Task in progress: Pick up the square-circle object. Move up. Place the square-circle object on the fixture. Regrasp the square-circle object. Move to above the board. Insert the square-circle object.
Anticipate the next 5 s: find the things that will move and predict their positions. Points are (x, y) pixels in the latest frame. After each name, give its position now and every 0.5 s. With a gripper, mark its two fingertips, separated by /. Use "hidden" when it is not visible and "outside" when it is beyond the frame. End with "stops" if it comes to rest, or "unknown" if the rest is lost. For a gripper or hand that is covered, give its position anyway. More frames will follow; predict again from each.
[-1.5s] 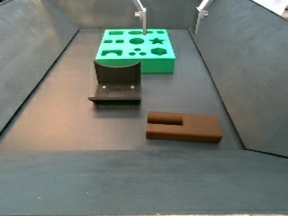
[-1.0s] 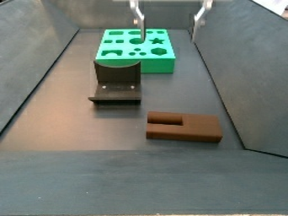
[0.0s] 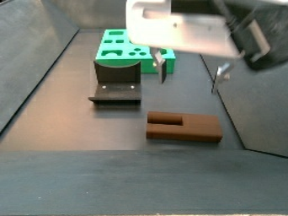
brown square-circle peg: (184, 127) (184, 127) (184, 127) (184, 127) (184, 127) (184, 127) (184, 127) (185, 128) (186, 128) (188, 129) (189, 123)
gripper: (164, 81)/(209, 90) (167, 87)/(204, 103) (169, 90)/(201, 109) (172, 93)/(197, 115) (170, 91)/(188, 118) (168, 104)/(180, 135) (176, 108)/(186, 136) (177, 114)/(186, 142) (181, 122)/(185, 134) (182, 124)/(187, 137) (183, 118)/(189, 131)

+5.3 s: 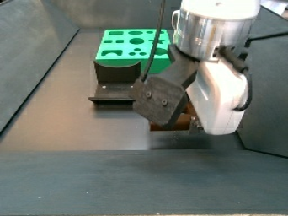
brown square-circle peg: (190, 116) (191, 107) (194, 92) (200, 74) (207, 56) (162, 28) (135, 16) (116, 13) (113, 18) (115, 17) (116, 16)
gripper: (185, 112)/(190, 125) (186, 102)/(192, 116) (189, 89)/(195, 102) (192, 74)/(200, 87) (197, 54)/(206, 66) (158, 29)/(169, 37) (132, 17)/(144, 23) (111, 14)/(127, 18) (104, 20)/(121, 25) (106, 19)/(123, 22) (107, 19)/(124, 20)

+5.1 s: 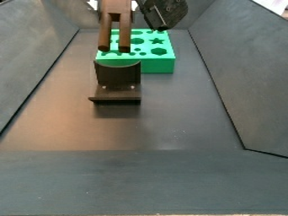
brown square-circle peg: (116, 16) (118, 42) (117, 67) stops
gripper: (107, 19)/(124, 20) (110, 46)/(126, 46) (110, 70)/(124, 70) (109, 70)/(123, 70) (98, 59)/(131, 59) (93, 35)/(130, 34) (109, 33)/(146, 32) (129, 33)/(166, 33) (146, 42)/(177, 45) (149, 42)/(176, 48) (152, 44)/(173, 50)

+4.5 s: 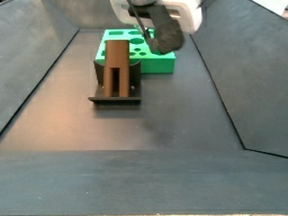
brown square-circle peg: (117, 68) (117, 68) (117, 68) (117, 68) (117, 68) (117, 68) (117, 68) (116, 67) (114, 62) (108, 49) (98, 24)
gripper: (149, 42)/(176, 48) (152, 44)/(173, 50) (155, 45)/(167, 50) (157, 47)/(162, 49) (152, 48)/(153, 48) (140, 48)/(139, 48) (131, 48)/(128, 48) (123, 48)/(119, 48) (119, 48)/(114, 48) (109, 35)/(107, 34) (98, 8)/(95, 4)

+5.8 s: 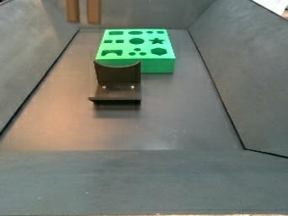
brown square-circle peg: (83, 0) (122, 0) hidden hidden hidden hidden (164, 0) (162, 0) (159, 2) (156, 4) (151, 7)

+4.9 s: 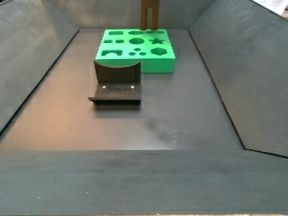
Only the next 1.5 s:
brown square-circle peg: (150, 7) (154, 10) (157, 11) (156, 19)
gripper: outside outside outside (155, 8)/(156, 12)

